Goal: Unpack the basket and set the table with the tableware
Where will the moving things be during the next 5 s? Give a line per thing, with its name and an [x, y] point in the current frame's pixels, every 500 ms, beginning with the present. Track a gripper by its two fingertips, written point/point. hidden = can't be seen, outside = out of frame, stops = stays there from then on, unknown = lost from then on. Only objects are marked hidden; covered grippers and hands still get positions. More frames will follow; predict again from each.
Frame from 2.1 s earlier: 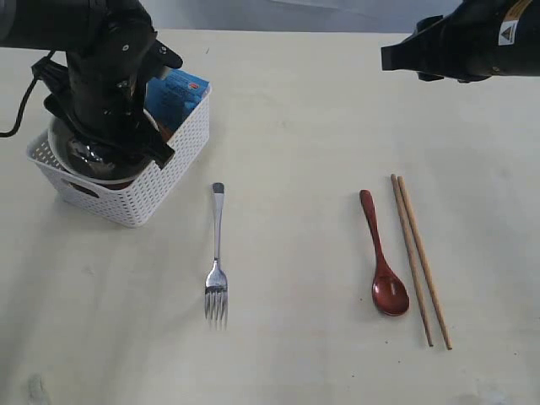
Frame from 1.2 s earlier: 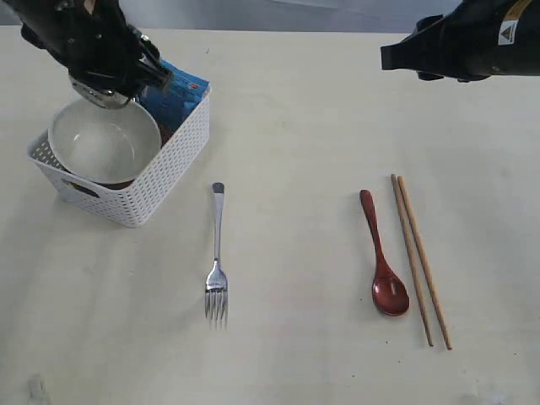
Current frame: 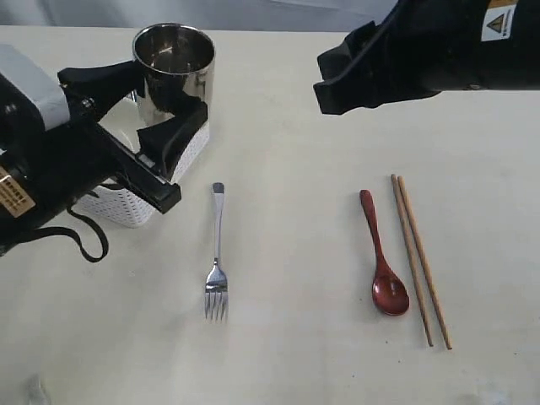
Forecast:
stainless steel cup: [174, 78] [209, 138] [221, 141] [233, 144] [245, 148] [257, 155] [264, 161] [267, 154] [268, 129] [270, 104] [260, 109]
robot's left gripper: [158, 79]/[211, 117] [196, 138]/[238, 168] [214, 129]/[255, 156] [220, 132]/[260, 161] [234, 144]/[270, 179] [246, 150]/[280, 189] [251, 153]/[284, 195] [255, 156]/[286, 199] [255, 155]/[288, 196] [167, 111]/[222, 149] outside
robot's right gripper: [320, 67]/[358, 47] [311, 74]/[349, 53] [311, 74]/[349, 52] [304, 71]/[341, 51] [287, 95]/[317, 88] [294, 89]/[318, 88] [285, 129]/[307, 129] [277, 156]/[280, 155] [277, 156]/[281, 156] [288, 104]/[291, 104] [271, 112]/[274, 111]

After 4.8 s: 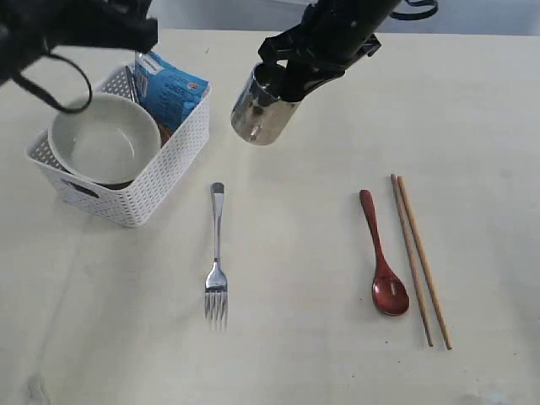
stainless steel cup: [265, 105] [252, 116] [239, 128] [231, 132] [228, 132] stops
robot's left gripper: outside outside outside outside outside outside outside outside [75, 0]/[134, 21] [50, 83]/[92, 100] [50, 97]/[91, 115]
robot's right gripper: [282, 99]/[285, 98] [263, 115]/[266, 115] [244, 124]/[247, 123] [243, 122]/[246, 121] [236, 127]/[255, 119] [220, 89]/[257, 74] [314, 65]/[353, 52] [350, 64]/[389, 48] [358, 40]/[401, 21] [351, 41]/[395, 25] [349, 40]/[393, 25]

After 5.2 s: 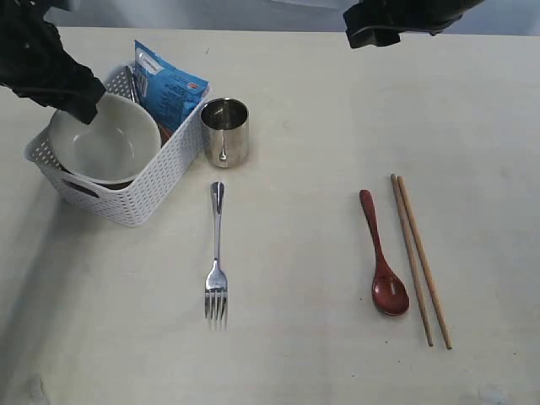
white bowl: [105, 139] [106, 140] [103, 107] [132, 76] [192, 74] [220, 80] [245, 87] [264, 102] [271, 131] [292, 209] [312, 252]
robot's left gripper: [54, 105]/[94, 123] [71, 123]/[78, 127] [67, 95]/[69, 96] [101, 38]/[104, 39] [164, 57]/[166, 58] [191, 65]/[193, 65] [229, 75]/[231, 76] [230, 72]/[231, 72] [211, 61]/[256, 86] [207, 59]/[257, 90] [207, 59]/[257, 90]
robot's right gripper: [349, 40]/[393, 25] [347, 39]/[390, 24] [346, 38]/[390, 23] [329, 21]/[373, 13] [274, 46]/[317, 30] [273, 58]/[316, 43] [285, 98]/[327, 84] [299, 88]/[312, 84] [305, 93]/[309, 92] [327, 192]/[331, 191] [346, 233]/[349, 231]

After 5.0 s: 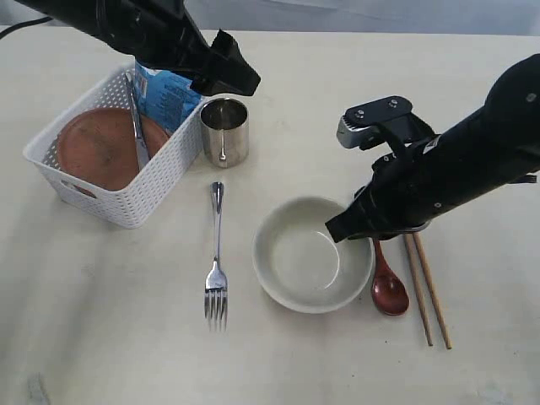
robot's left gripper: [207, 59]/[257, 90] [207, 59]/[257, 90] [182, 59]/[233, 97] [75, 54]/[147, 79] [93, 86]/[160, 108] [103, 98]/[166, 119] [114, 104]/[168, 122] [119, 106]/[166, 124] [106, 106]/[156, 122] [110, 110]/[163, 122] [110, 127]/[162, 135]
robot's right gripper: [345, 231]/[349, 229] [336, 232]/[352, 226] [321, 194]/[361, 177] [331, 41]/[382, 22] [331, 44]/[381, 25] [331, 44]/[381, 25] [331, 44]/[381, 25] [330, 45]/[381, 26] stops

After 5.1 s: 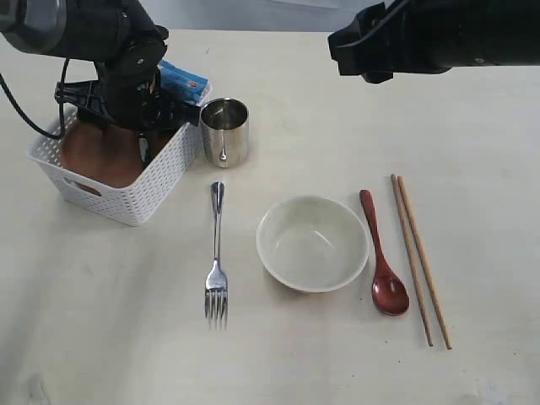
steel table knife: [141, 127] [143, 127] [134, 120] [125, 113] [116, 106] [110, 124] [140, 184] [180, 255] [175, 257] [182, 256] [188, 257]
robot's left gripper: [111, 128]/[163, 137] [132, 131]/[149, 134] [135, 132]/[144, 134] [125, 113]/[134, 115] [120, 89]/[130, 92] [120, 91]/[131, 93] [153, 202]/[165, 202] [186, 238]/[196, 238] [176, 242]/[186, 242] [184, 242]/[194, 241] [167, 226]/[209, 228]
robot's right gripper: [330, 48]/[380, 29] [330, 46]/[381, 27] [330, 45]/[381, 27] [330, 44]/[381, 26] [331, 43]/[381, 25] [337, 30]/[390, 11] [339, 39]/[391, 18] [338, 44]/[390, 24] stops

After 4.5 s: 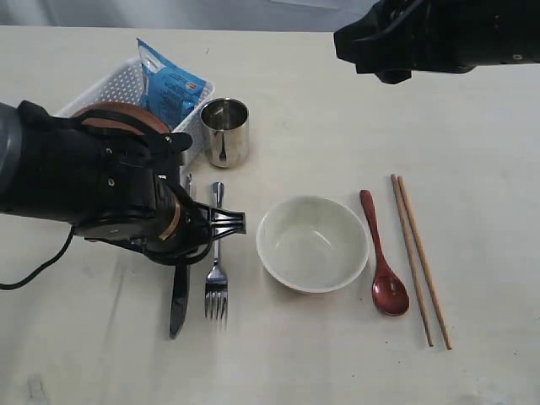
robot's left gripper: [184, 242]/[194, 241] [167, 226]/[209, 228] [116, 88]/[166, 103] [58, 24]/[118, 44] [128, 52]/[174, 73] [144, 59]/[189, 75] [97, 20]/[145, 49] [53, 66]/[92, 104] [33, 142]/[95, 150] [57, 125]/[116, 128] [41, 136]/[112, 138]
robot's right gripper: [336, 45]/[388, 25] [336, 44]/[388, 25] [336, 44]/[388, 25] [337, 43]/[389, 22] [339, 39]/[392, 17] [339, 37]/[392, 15] [340, 34]/[393, 12] stops

